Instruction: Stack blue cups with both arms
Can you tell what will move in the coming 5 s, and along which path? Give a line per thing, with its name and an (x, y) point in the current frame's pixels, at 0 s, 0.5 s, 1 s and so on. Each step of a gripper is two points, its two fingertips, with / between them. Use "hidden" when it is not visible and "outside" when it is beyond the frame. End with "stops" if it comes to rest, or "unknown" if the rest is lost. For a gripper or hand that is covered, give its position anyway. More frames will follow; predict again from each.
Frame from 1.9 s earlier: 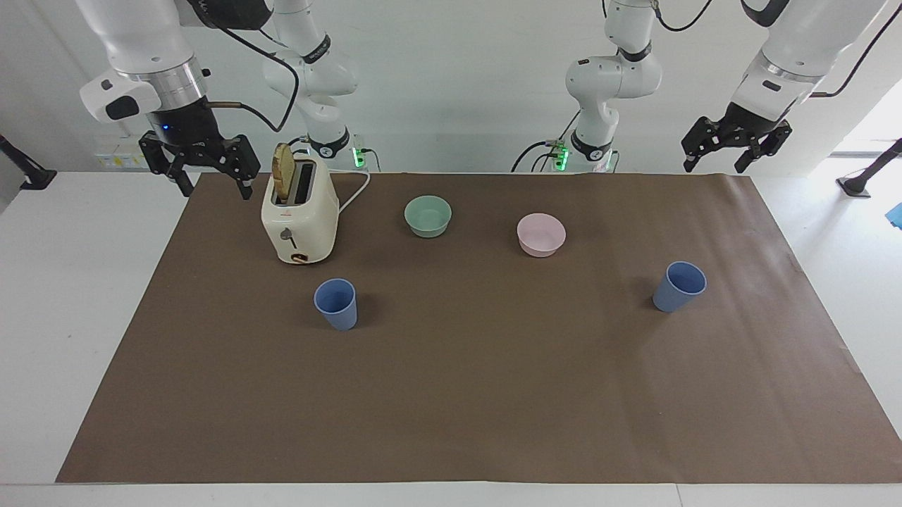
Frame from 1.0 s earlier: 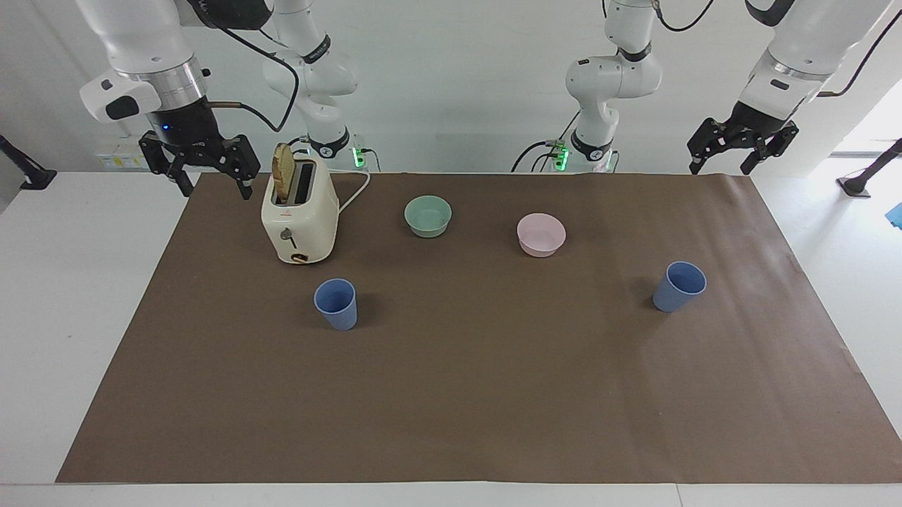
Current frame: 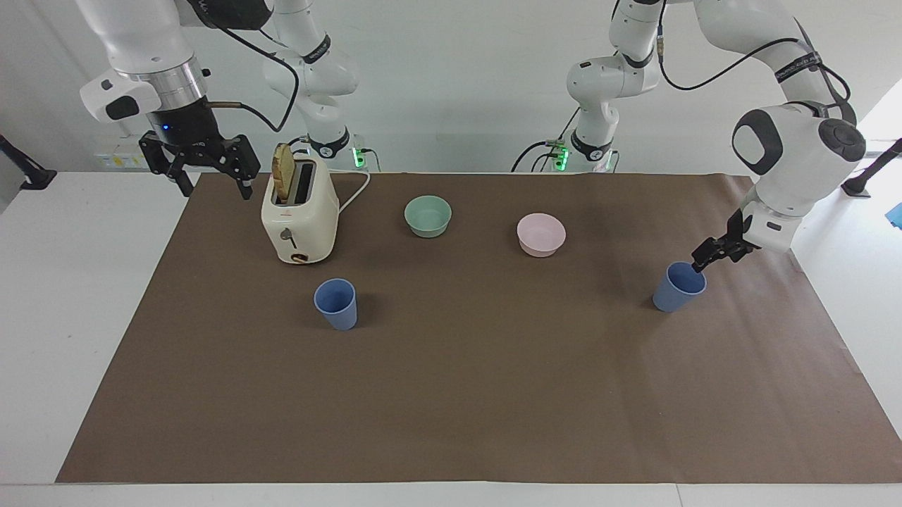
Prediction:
blue cup: (679, 286) (679, 286) (679, 288) (677, 279) (596, 266) (520, 275) (489, 291) stops
robot's left gripper: (699, 270)/(734, 260) (684, 277)/(716, 267) (687, 280)/(698, 277) (702, 273)/(704, 273) (606, 258)/(608, 258) (531, 265)/(532, 265) (503, 286)/(505, 285) (498, 288)/(499, 288) (497, 293)/(523, 285) (554, 269)/(593, 260) (616, 243)/(659, 238)
robot's right gripper: (191, 193)/(246, 196) (191, 193)/(246, 196) (191, 193)/(246, 196) (191, 193)/(246, 196) (191, 193)/(246, 196) (191, 193)/(246, 196) (191, 193)/(246, 196) (191, 193)/(246, 196) (191, 193)/(246, 196) (220, 220)/(272, 220) (261, 283)/(307, 281)

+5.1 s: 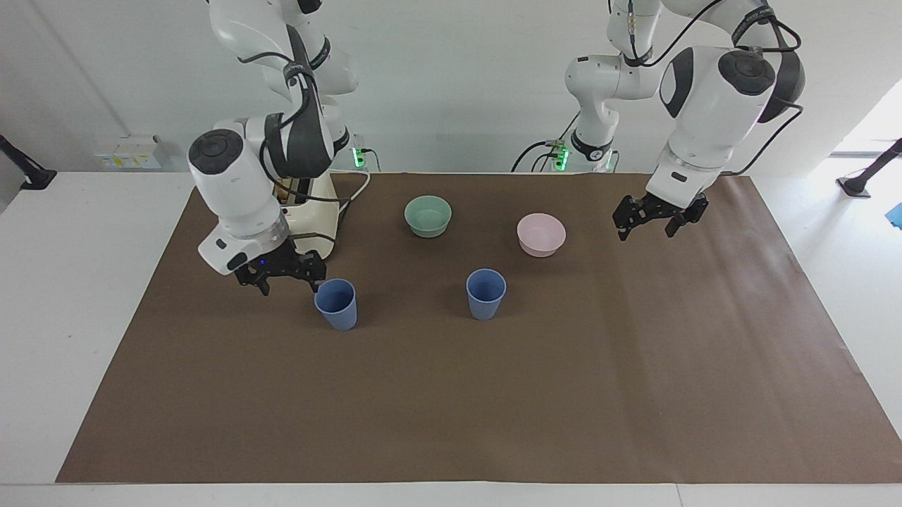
blue cup: (337, 304) (337, 304) (337, 304) (347, 300) (390, 276) (438, 261) (473, 250) (485, 261) (486, 270) (489, 277) (488, 280)
robot's left gripper: (624, 238)/(668, 234) (665, 215)/(712, 217) (693, 171)/(745, 175) (701, 159)/(752, 163) stops
robot's right gripper: (268, 291)/(314, 289) (290, 303)/(332, 299) (310, 308)/(330, 305) (328, 304)/(329, 304) (361, 273)/(363, 273) (419, 262)/(421, 262) (454, 251)/(456, 250) (465, 265)/(467, 264) (466, 274)/(468, 273) (470, 279)/(472, 279) (468, 282)/(470, 282)

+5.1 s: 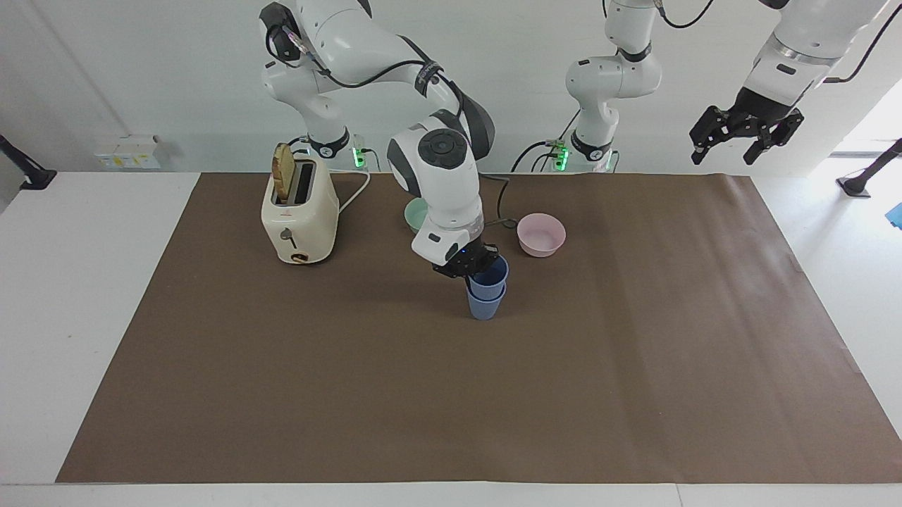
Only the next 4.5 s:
robot's right gripper: (468, 282)/(470, 282) (466, 284)/(470, 283) (453, 285)/(482, 279) (420, 281)/(463, 276) (344, 267)/(393, 266) (263, 239)/(317, 238) (238, 208)/(294, 209) (202, 183)/(260, 186) (215, 171)/(271, 172) (215, 172)/(270, 172)

